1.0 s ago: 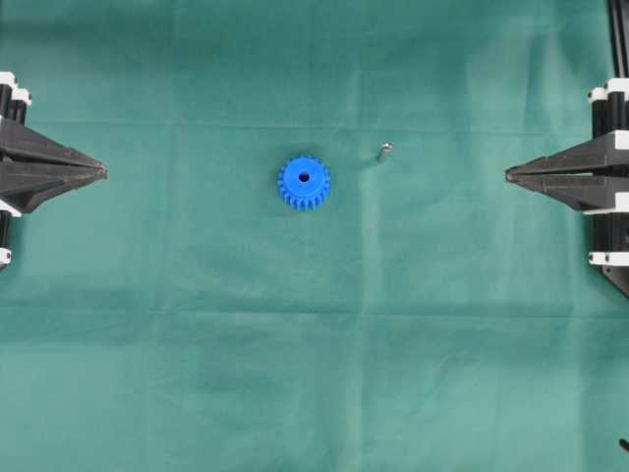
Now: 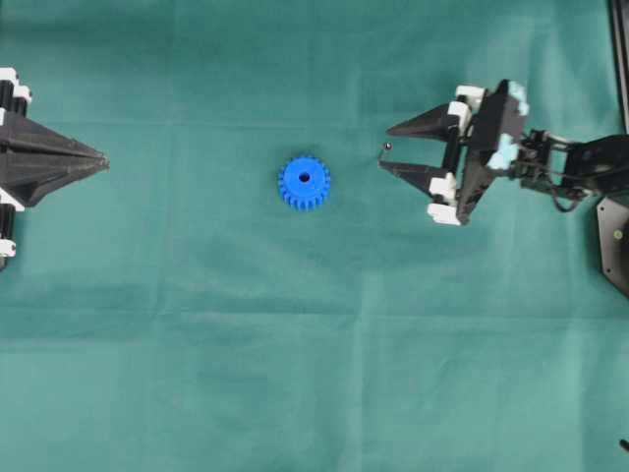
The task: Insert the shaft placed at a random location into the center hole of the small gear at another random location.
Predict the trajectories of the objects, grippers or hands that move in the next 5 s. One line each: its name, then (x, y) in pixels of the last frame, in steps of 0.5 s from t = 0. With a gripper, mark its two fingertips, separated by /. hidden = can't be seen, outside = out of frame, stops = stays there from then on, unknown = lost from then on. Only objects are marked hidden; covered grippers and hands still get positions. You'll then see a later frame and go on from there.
small metal shaft: (384, 152) (384, 146) (383, 141) (382, 135) (350, 146) (306, 161) (302, 167) (302, 170) (301, 166) (300, 170) (300, 171)
robot's right gripper: (384, 164)/(397, 124) (380, 154)/(393, 123) (383, 146)/(389, 132) (381, 132)/(387, 116) (348, 142)/(354, 126) (296, 159)/(300, 142) (297, 169)/(301, 152) (298, 170)/(302, 153) (295, 162)/(299, 145) (297, 172)/(300, 155) (294, 172)/(298, 155)

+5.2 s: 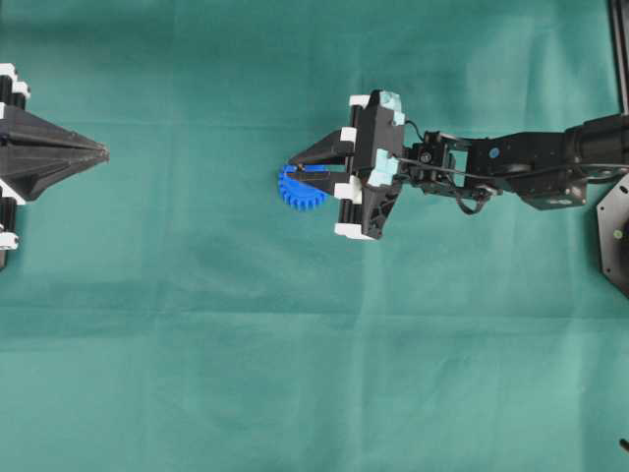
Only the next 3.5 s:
robot's right gripper: (293, 170)/(297, 153) (292, 166)/(296, 148) (295, 173)/(299, 156) (297, 177)/(300, 160) (298, 180)/(302, 164) (297, 191)/(305, 155) (289, 189)/(300, 133) (310, 180)/(321, 119)

